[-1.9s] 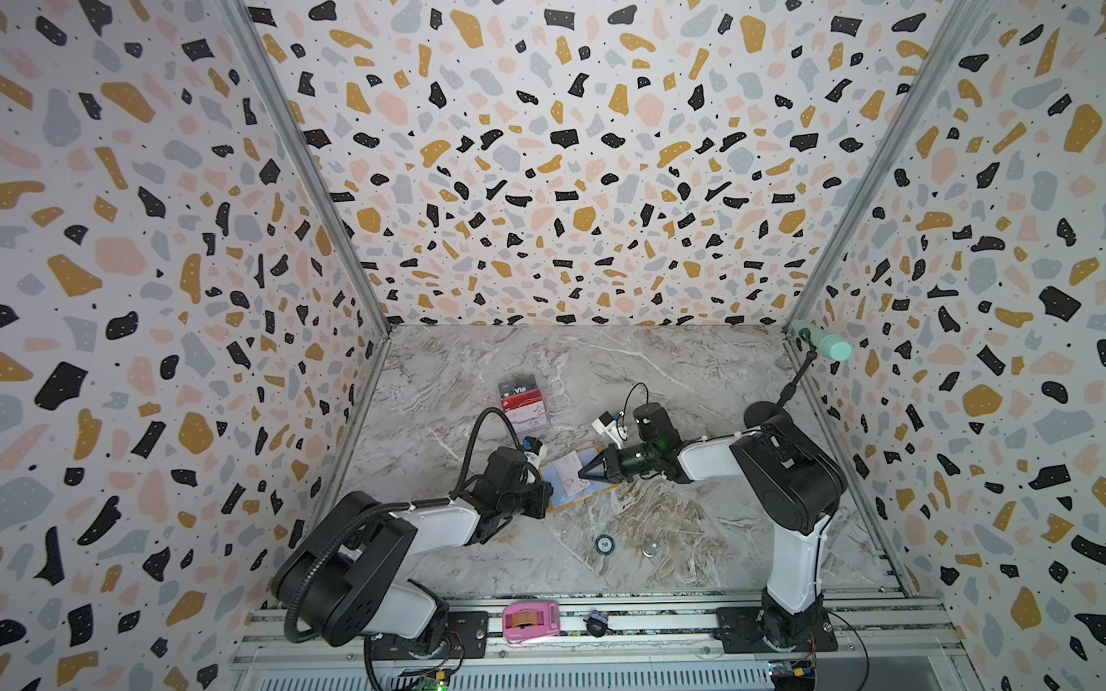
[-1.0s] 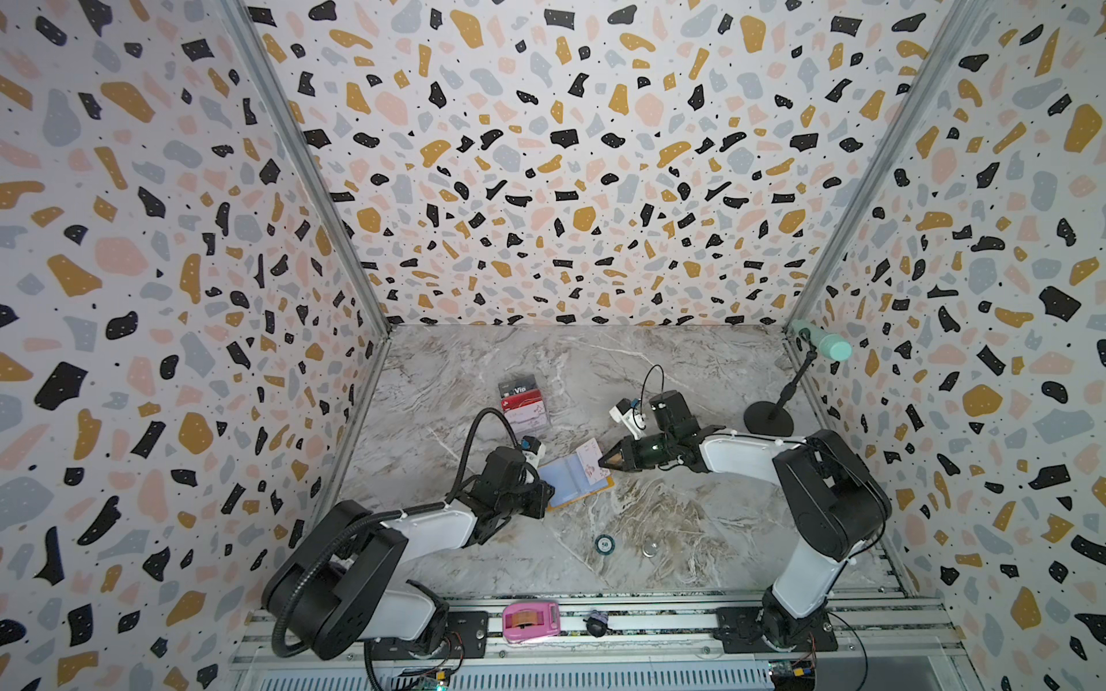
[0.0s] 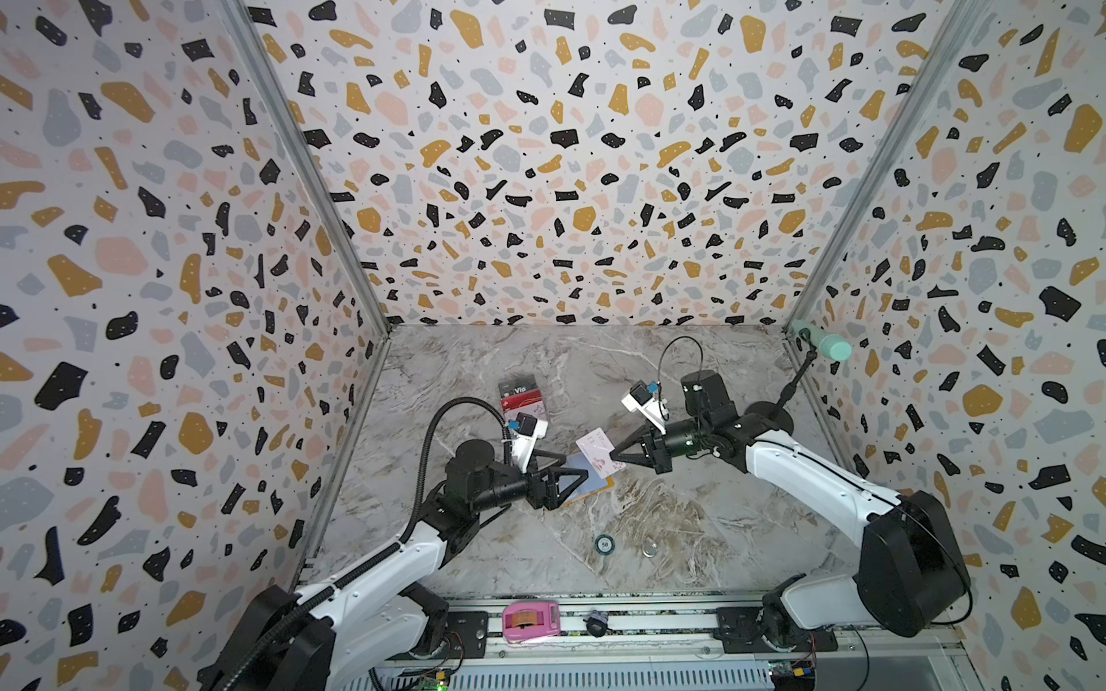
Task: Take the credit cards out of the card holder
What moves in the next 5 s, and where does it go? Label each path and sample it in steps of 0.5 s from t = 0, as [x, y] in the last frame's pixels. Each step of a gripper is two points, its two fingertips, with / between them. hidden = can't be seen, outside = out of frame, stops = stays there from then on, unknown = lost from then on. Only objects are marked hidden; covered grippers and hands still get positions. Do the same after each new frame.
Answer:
pale pink credit card: [600, 451] [591, 477] [590, 478] [590, 477] [592, 465] [585, 440] [572, 430] [569, 428] [568, 428] [567, 428] [580, 447]
robot's left gripper: [567, 457]/[586, 474] [578, 461]/[588, 479] [582, 470]/[586, 478] [584, 473]/[584, 473] [583, 459]/[583, 459] [575, 434]/[575, 434] [559, 429]/[559, 429] [557, 428]/[557, 428] [555, 428]/[555, 428] [547, 424]/[557, 437] [538, 411]/[561, 428]
robot's right gripper: [609, 458]/[609, 458] [602, 479]/[602, 478] [600, 476]/[600, 476] [600, 478]/[600, 475] [615, 479]/[617, 456] [611, 462]/[611, 445] [601, 456]/[601, 442] [588, 447]/[586, 439] [581, 441]/[581, 439] [582, 440]/[582, 440] [603, 448]/[603, 447]

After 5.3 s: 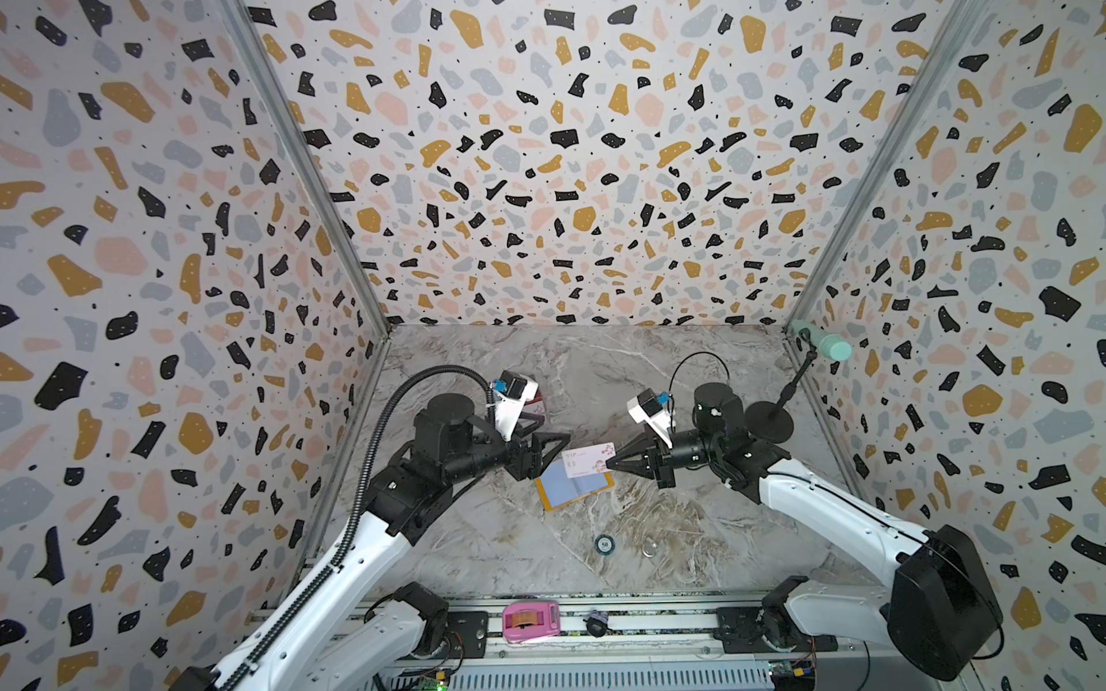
pale pink credit card: [589, 460] [582, 477] [570, 489] [569, 487] [569, 487] [570, 485] [570, 481] [551, 443] [533, 410] stops
robot's left gripper: [547, 422]/[569, 440] [558, 460]/[571, 479] [565, 469]/[572, 479] [569, 472]/[572, 477] [571, 474]/[574, 479] [572, 475]/[573, 477] [570, 474]/[570, 474] [559, 442]/[559, 442] [547, 406]/[547, 406] [533, 397]/[533, 397] [529, 403]/[529, 403]
robot's right gripper: [608, 468]/[608, 467] [599, 479]/[599, 479] [588, 487]/[588, 487] [586, 485]/[585, 485] [587, 484]/[587, 484] [589, 479]/[589, 479] [595, 478]/[593, 466] [611, 472]/[621, 446] [621, 455]/[641, 431] stops

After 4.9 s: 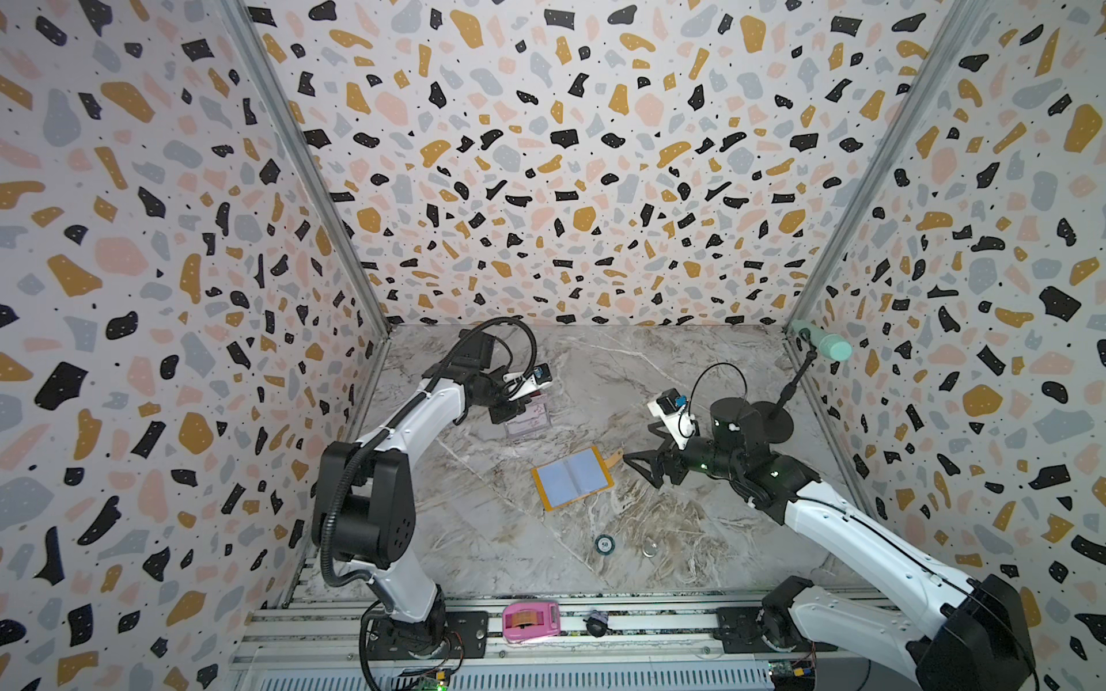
robot's left gripper: [529, 400]/[529, 400] [529, 406]/[529, 406] [531, 404]/[531, 404] [528, 413]/[528, 413] [528, 414]/[528, 414] [528, 413]/[528, 414] [527, 410]/[529, 415] [524, 402]/[526, 406] [519, 388]/[522, 394] [495, 370]/[504, 376] [463, 412]/[489, 418]
robot's right gripper: [624, 458]/[647, 431] [625, 458]/[648, 431] [624, 462]/[647, 434] [624, 463]/[646, 435] [626, 466]/[649, 438] [626, 464]/[650, 436] [627, 463]/[651, 435] [630, 459]/[656, 433] [633, 455]/[661, 430] [644, 441]/[678, 418] [664, 418]/[705, 405]

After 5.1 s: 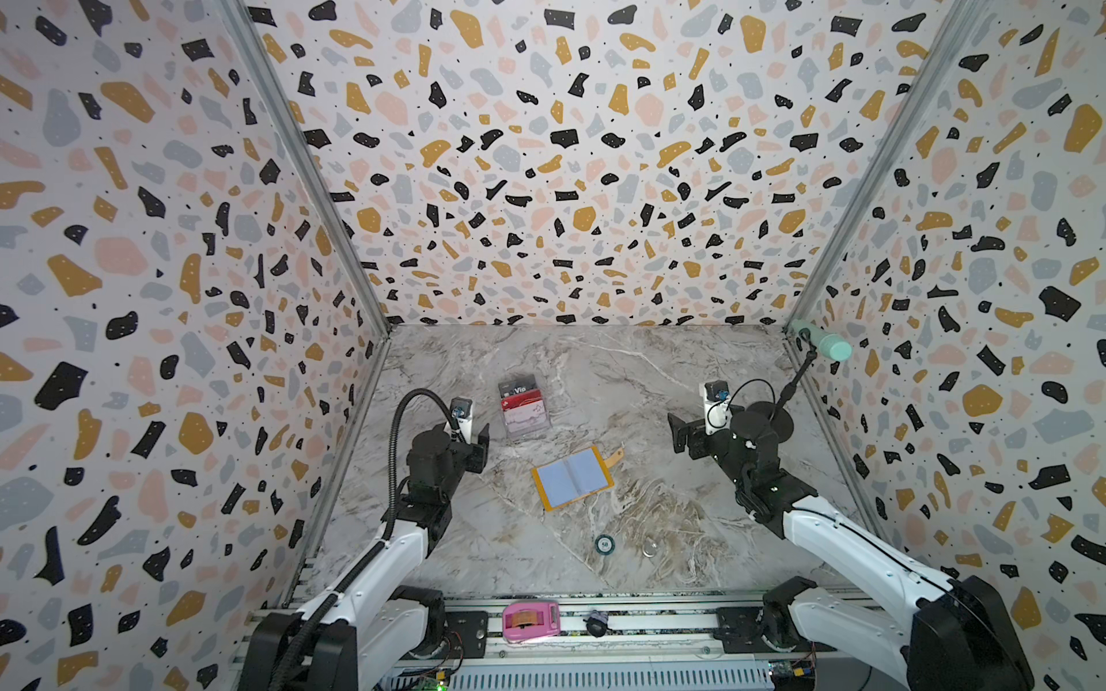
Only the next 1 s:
robot's left gripper: [455, 420]/[484, 425] [436, 430]/[473, 430] [426, 431]/[471, 428]
robot's right gripper: [675, 414]/[717, 405] [723, 424]/[767, 427] [723, 424]/[766, 426]

